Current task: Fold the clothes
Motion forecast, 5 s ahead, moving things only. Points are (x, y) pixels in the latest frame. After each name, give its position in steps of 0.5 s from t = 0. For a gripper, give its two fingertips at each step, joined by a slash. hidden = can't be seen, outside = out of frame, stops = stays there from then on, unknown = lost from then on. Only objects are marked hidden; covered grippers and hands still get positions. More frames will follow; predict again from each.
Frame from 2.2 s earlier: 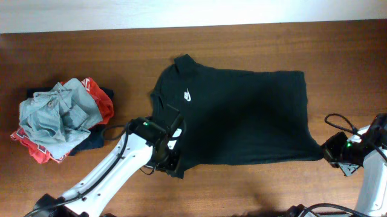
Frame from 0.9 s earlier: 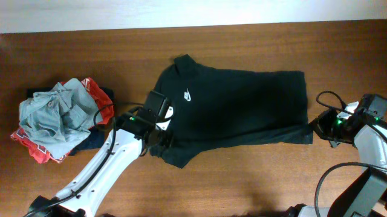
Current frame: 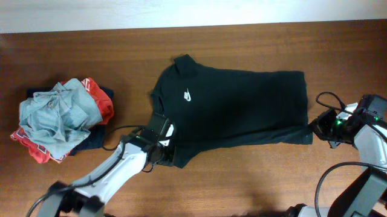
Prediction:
robot's left gripper: (159, 153)/(171, 155) (163, 160)/(163, 160) (161, 141)/(161, 141) (155, 124)/(155, 124) (158, 124)/(158, 124) (154, 122)/(158, 124) (131, 119)/(155, 125) (143, 103)/(150, 104) (149, 68)/(166, 71) (161, 48)/(178, 54) (167, 56)/(178, 61)
robot's right gripper: (310, 125)/(310, 125) (310, 125)/(310, 125) (309, 126)/(309, 127) (312, 121)/(312, 121) (310, 113)/(310, 113) (308, 108)/(316, 117) (304, 111)/(316, 125) (298, 117)/(310, 131) (279, 97)/(297, 105) (289, 68)/(311, 76) (284, 77)/(305, 86)

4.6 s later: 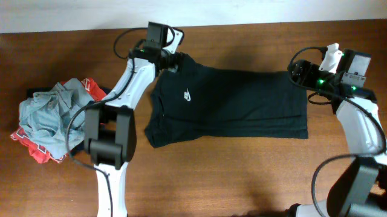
black t-shirt: (227, 104) (227, 104) (227, 104) (227, 104) (227, 104) (227, 104) (227, 105) (227, 110) (227, 115) (225, 118) (224, 118)
robot's left gripper: (163, 50)/(179, 57) (170, 56)/(176, 59) (171, 68)/(171, 68) (178, 54)/(178, 54) (179, 58)/(179, 58) (179, 58)/(179, 58) (176, 62)/(176, 62) (170, 73)/(170, 73) (164, 93)/(164, 93) (154, 98)/(164, 103) (151, 96)/(159, 100)
robot's right gripper: (288, 67)/(310, 75) (286, 77)/(307, 86) (306, 72)/(327, 82) (296, 80)/(313, 90) (294, 75)/(309, 82) (293, 78)/(300, 81) (295, 79)/(295, 79) (305, 85)/(305, 85) (312, 96)/(312, 96) (307, 97)/(320, 105) (303, 98)/(320, 110)

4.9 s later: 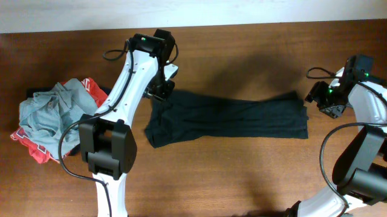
black t-shirt: (224, 118) (224, 118) (224, 118) (224, 118) (226, 118) (240, 116) (243, 113) (223, 115) (221, 115) (220, 116) (217, 118)
robot's left gripper: (149, 96)/(159, 101) (137, 64)/(149, 67) (90, 58)/(111, 58) (86, 59)/(107, 58) (86, 60)/(107, 59) (84, 60)/(108, 59) (84, 60)/(108, 58) (83, 60)/(109, 58) (84, 60)/(110, 59) (113, 58)/(130, 60) (150, 64)/(165, 68)
robot's right gripper: (305, 99)/(320, 109) (307, 100)/(327, 117) (304, 109)/(325, 121) (293, 111)/(310, 120) (292, 116)/(295, 117) (317, 104)/(317, 104) (281, 87)/(282, 87) (213, 100)/(214, 100) (199, 103)/(214, 101) (221, 110)/(224, 110) (206, 127)/(207, 127)

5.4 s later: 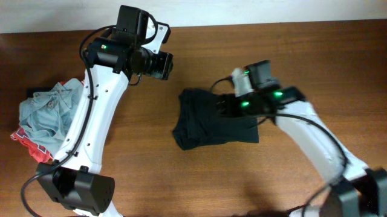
black t-shirt: (215, 119) (215, 119) (215, 119) (217, 120) (221, 122) (225, 123) (241, 122) (245, 122) (244, 122) stops
robot's left gripper: (151, 59)/(170, 65) (167, 63)/(186, 70) (175, 71)/(195, 78) (189, 88)/(206, 95) (191, 96)/(207, 102) (189, 98)/(205, 104) (169, 78)/(187, 82) (150, 75)/(168, 77) (151, 75)/(170, 78) (201, 80)/(208, 87) (222, 87)/(225, 94)
robot's right gripper: (215, 108)/(233, 107) (254, 101)/(278, 107) (257, 102)/(282, 108) (251, 115)/(272, 121) (239, 118)/(251, 122) (253, 128)/(254, 128) (272, 105)/(272, 105) (231, 116)/(240, 115) (228, 113)/(248, 110) (264, 110)/(264, 110) (249, 128)/(249, 128)

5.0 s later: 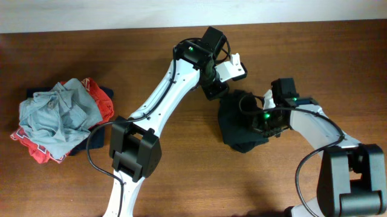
robot's left gripper: (222, 87)/(225, 94) (232, 98)/(235, 105) (223, 91)/(228, 98) (202, 85)/(209, 92) (192, 81)/(206, 90) (138, 69)/(160, 75) (173, 78)/(191, 89) (187, 93)/(200, 106) (188, 91)/(201, 104) (187, 92)/(200, 105) (176, 78)/(191, 94)
robot's right gripper: (249, 128)/(249, 128) (248, 128)/(248, 128) (248, 130)/(248, 130) (243, 130)/(244, 131) (261, 109)/(279, 115) (255, 115)/(274, 119) (246, 119)/(262, 120) (260, 118)/(268, 121) (250, 112)/(250, 112) (239, 120)/(239, 120) (223, 137)/(223, 137)

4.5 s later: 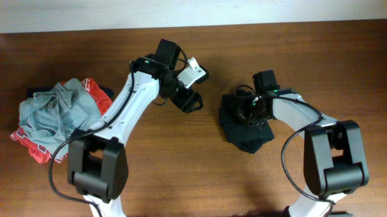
black t-shirt: (246, 122) (238, 128) (233, 133) stops
robot's left gripper: (187, 92)/(200, 105) (176, 78)/(191, 94) (159, 80)/(179, 92) (165, 93)/(185, 95) (183, 103)/(203, 107) (203, 115)/(221, 120) (207, 120)/(226, 125) (187, 114)/(209, 115) (201, 119)/(221, 121) (209, 125)/(225, 126) (216, 129)/(217, 129)
robot's right gripper: (239, 120)/(239, 120) (223, 137)/(223, 137) (225, 123)/(231, 122) (239, 116)/(261, 116) (243, 123)/(258, 124) (244, 134)/(244, 134) stops

